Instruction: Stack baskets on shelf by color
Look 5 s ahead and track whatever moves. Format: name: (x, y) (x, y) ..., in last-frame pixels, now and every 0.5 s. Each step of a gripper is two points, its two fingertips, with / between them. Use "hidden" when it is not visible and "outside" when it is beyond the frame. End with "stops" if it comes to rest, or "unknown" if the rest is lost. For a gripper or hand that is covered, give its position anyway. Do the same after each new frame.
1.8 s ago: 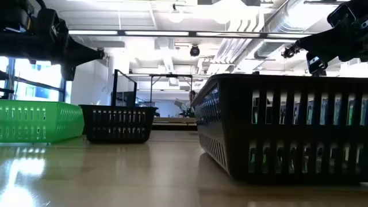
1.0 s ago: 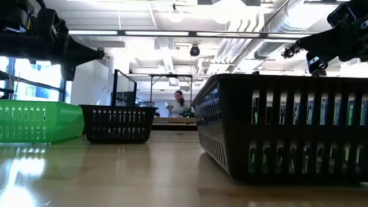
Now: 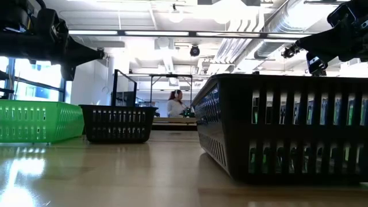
robot's right gripper: (299, 44)/(299, 44) (299, 44)/(299, 44) (298, 44)/(298, 44) (296, 39)/(296, 39) (292, 13)/(292, 13) outside (248, 1)/(248, 1) (242, 40)/(242, 40) (247, 72)/(244, 77) (258, 105)/(253, 108) (258, 123)/(256, 123)

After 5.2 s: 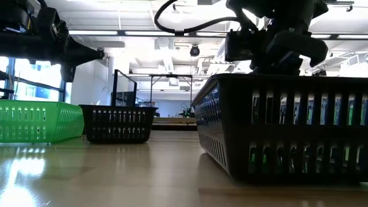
green slotted basket: (250, 131) (237, 92) (226, 46) (224, 54) (227, 81) hidden hidden hidden hidden hidden hidden
robot's left gripper: (101, 55)/(101, 55) (101, 55)/(101, 55) (101, 55)/(101, 55) (101, 55)/(101, 55) (101, 55)/(101, 55) (101, 55)/(101, 55) (101, 55)/(101, 55) (101, 55)/(101, 55) (101, 57)/(101, 54) (100, 45)/(99, 39) (97, 2)/outside
robot's right gripper: (258, 123)/(258, 123) (246, 73)/(246, 73) (232, 36)/(232, 36) (232, 54)/(232, 54) (235, 86)/(235, 86) (232, 101)/(232, 101) (232, 105)/(232, 105) (230, 104)/(230, 103) (231, 101)/(230, 99) (230, 82)/(230, 81) (225, 64)/(226, 64)

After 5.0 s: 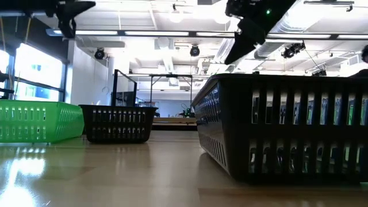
black slotted basket: (118, 124) (118, 124) (118, 124) (118, 124) (118, 124) (118, 124) (120, 120) (132, 102) (138, 93) (143, 85) (145, 88)
robot's left gripper: (97, 2)/outside (115, 5)/outside (120, 15)/(117, 8) (115, 48)/(112, 43) (118, 76)/(115, 69) (112, 111)/(106, 106) (114, 123)/(111, 122) (121, 88)/(121, 88) (133, 41)/(133, 41) (140, 58)/(140, 58) (140, 84)/(140, 84)
robot's right gripper: (225, 64)/(226, 64) (227, 54)/(228, 54) (228, 54)/(229, 55) (228, 55)/(230, 55) (230, 57)/(232, 57) (231, 58)/(233, 58) (232, 59)/(234, 59) (233, 52)/(235, 53) (231, 38)/(233, 41) (221, 27)/(223, 30) (213, 1)/(215, 2)

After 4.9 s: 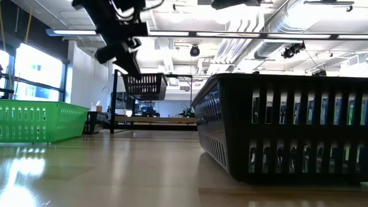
black slotted basket: (145, 86) (143, 97) (142, 105) stops
robot's left gripper: (140, 80)/(140, 80) (139, 91)/(139, 91) (138, 99)/(138, 99) (138, 98)/(137, 100) (137, 90)/(135, 92) (137, 62)/(137, 60) (125, 42)/(123, 37) (122, 42)/(119, 37) stops
robot's right gripper: (212, 7)/(215, 8) outside/(222, 1) (220, 5)/(222, 6) (219, 5)/(221, 6) (217, 5)/(220, 6) (215, 2)/(218, 6) outside outside outside outside outside

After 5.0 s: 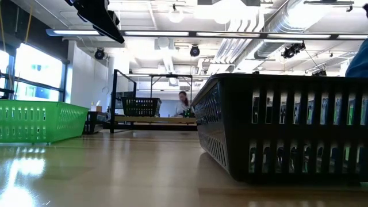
white plastic bin: hidden hidden hidden (325, 14) (255, 20) (204, 33) (197, 52) (190, 72) (189, 85) (189, 89) (186, 90)
robot's left gripper: (123, 42)/(120, 38) (123, 42)/(120, 38) (123, 42)/(120, 38) (122, 43)/(121, 38) (124, 45)/(124, 42) (122, 48)/(123, 46) stops
robot's right gripper: outside outside outside outside outside (192, 27)/(192, 27) (183, 50)/(183, 50) (181, 73)/(181, 73) (184, 90)/(184, 90) (184, 91)/(184, 91) (181, 91)/(181, 91)

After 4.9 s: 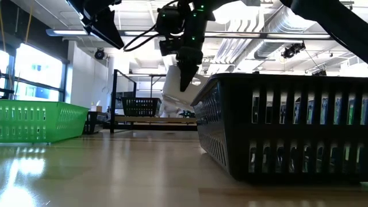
white plastic bin: (186, 89) (186, 94) (186, 98) (185, 103) stops
robot's left gripper: (121, 48)/(123, 47) (122, 48)/(123, 47) (122, 48)/(123, 47) (122, 48)/(123, 47) (122, 48)/(123, 47) (122, 48)/(123, 47) (121, 48)/(123, 47) (121, 49)/(123, 47) (97, 60)/(99, 57) (56, 61)/(60, 58) (23, 74)/(33, 72)
robot's right gripper: (183, 91)/(183, 91) (183, 98)/(183, 98) (184, 99)/(184, 99) (183, 99)/(184, 99) (181, 98)/(182, 98) (180, 98)/(180, 98) (181, 98)/(182, 99) (185, 92)/(187, 92) (183, 72)/(186, 73) (178, 63)/(182, 66) (185, 62)/(187, 65)

